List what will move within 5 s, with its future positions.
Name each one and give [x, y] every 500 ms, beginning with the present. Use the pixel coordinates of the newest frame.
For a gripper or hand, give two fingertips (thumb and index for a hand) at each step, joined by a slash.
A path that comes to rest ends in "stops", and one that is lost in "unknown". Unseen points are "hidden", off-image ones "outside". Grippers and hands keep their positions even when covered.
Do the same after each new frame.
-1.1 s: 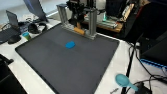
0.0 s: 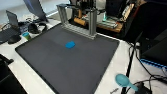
human hand: [140, 4]/[138, 4] [140, 3]/[138, 4] [139, 2]/[138, 2] [139, 2]/[138, 2] [139, 2]/[137, 3] [138, 3]/[136, 4] [138, 5]/[135, 5] [137, 6]/[135, 6] [137, 7]/[135, 6] stops
gripper: [78, 4]/[82, 5] [79, 5]/[84, 6] [80, 5]/[84, 5] [81, 4]/[85, 5] [81, 4]/[87, 5] [80, 4]/[88, 5] [79, 3]/[87, 4] outside/[84, 1] outside outside outside

